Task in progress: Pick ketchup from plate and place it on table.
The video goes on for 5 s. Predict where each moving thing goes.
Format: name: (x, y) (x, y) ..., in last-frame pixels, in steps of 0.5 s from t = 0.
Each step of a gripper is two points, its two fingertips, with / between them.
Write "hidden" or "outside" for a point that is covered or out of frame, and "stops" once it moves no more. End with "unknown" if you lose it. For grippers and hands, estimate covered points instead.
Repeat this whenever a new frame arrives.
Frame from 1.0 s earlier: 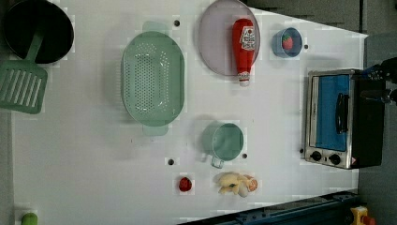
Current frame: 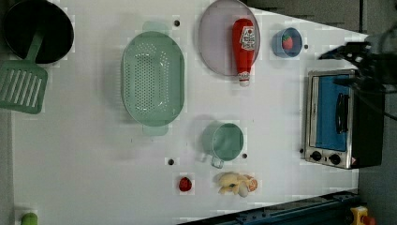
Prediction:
red ketchup bottle: (244, 48) (244, 48) (244, 48) (244, 48) (243, 48) (248, 44) (259, 52) (305, 54) (302, 82) (285, 116) (272, 117)
black robot gripper: (318, 58)/(334, 81) (286, 54)/(300, 68) (255, 49)/(267, 54) (239, 48)/(251, 50) (232, 49)/(248, 51) (234, 45)/(252, 47) (245, 52)/(263, 54) (288, 52)/(308, 55) (287, 79)/(306, 82) (272, 114)/(290, 116) (277, 109)/(294, 117)

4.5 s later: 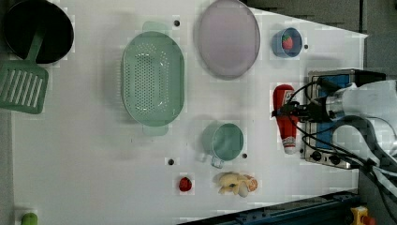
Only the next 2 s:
red ketchup bottle: (285, 116) (273, 117) (260, 118) (253, 119) (254, 119)
black robot gripper: (272, 114)/(290, 116) (276, 110)/(294, 117) (281, 105)/(299, 118) (303, 100)/(321, 118) (349, 94)/(367, 118)

